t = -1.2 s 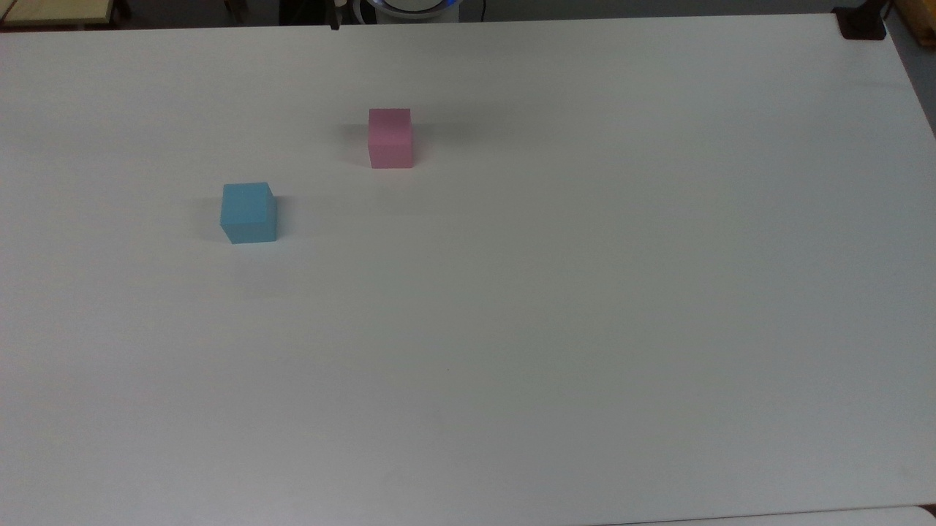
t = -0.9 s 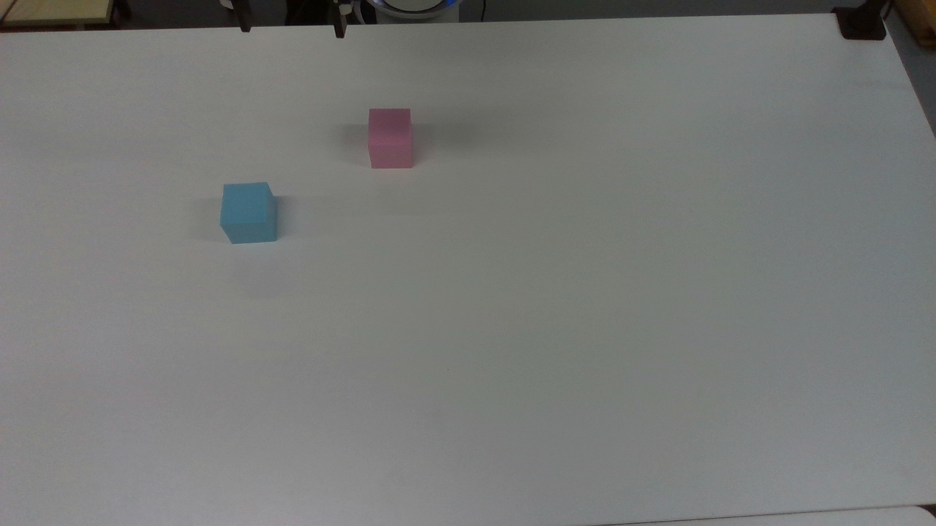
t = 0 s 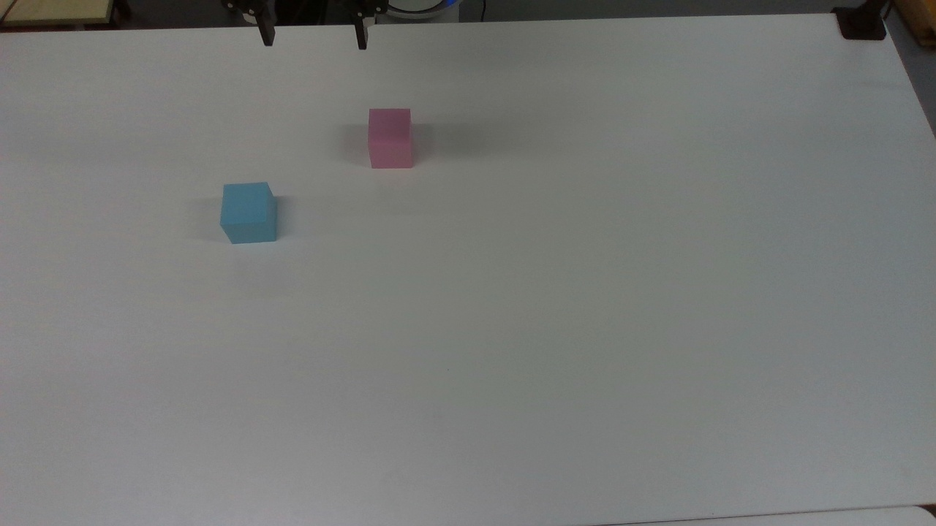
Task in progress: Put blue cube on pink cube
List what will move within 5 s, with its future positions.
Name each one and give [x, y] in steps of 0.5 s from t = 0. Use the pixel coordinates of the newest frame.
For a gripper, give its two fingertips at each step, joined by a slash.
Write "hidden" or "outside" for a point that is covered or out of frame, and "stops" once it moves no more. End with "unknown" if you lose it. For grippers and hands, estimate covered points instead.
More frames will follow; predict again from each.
black two-finger gripper: [268, 44]/[363, 48] [279, 48]/[373, 51] [280, 44]/[373, 47] [281, 29]/[373, 32] [281, 11]/[373, 16] [281, 1]/[373, 6] outside [221, 63]/[304, 57] [215, 124]/[293, 119] [213, 179]/[287, 175] [214, 200]/[285, 197]

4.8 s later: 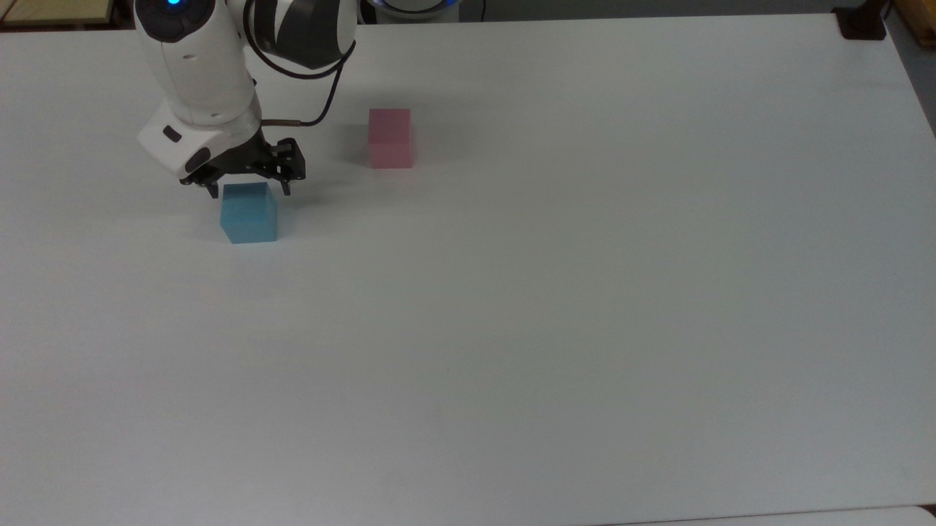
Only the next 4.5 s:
blue cube: [249, 212] [249, 212] [251, 205] [264, 150] [329, 70] [380, 96] [385, 101] [385, 107] stops
black two-finger gripper: [215, 197]/[287, 194] [214, 203]/[284, 200] [224, 198]/[276, 197] [236, 142]/[290, 140] [299, 63]/[355, 58] [354, 89]/[405, 87] [361, 92]/[410, 92] [360, 98]/[408, 98] [353, 101]/[414, 100] [314, 72]/[391, 75]

